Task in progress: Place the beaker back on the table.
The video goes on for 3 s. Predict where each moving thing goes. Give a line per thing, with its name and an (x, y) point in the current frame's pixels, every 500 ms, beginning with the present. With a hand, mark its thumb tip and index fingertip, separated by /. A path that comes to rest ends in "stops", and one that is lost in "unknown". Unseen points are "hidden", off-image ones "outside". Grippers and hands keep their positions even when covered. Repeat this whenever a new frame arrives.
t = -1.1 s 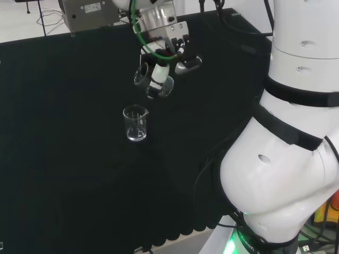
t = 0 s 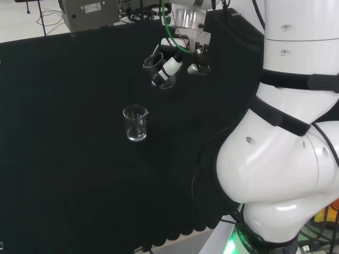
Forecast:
clear glass beaker: (160, 70) (158, 74) (156, 79) (155, 84) (150, 86) (156, 85) (160, 84)
five-fingered robot hand: (155, 83)/(151, 59) (152, 85)/(148, 62) (150, 90)/(147, 69) (149, 94)/(146, 73) (143, 96)/(141, 76) (150, 96)/(146, 75) (155, 94)/(151, 74)

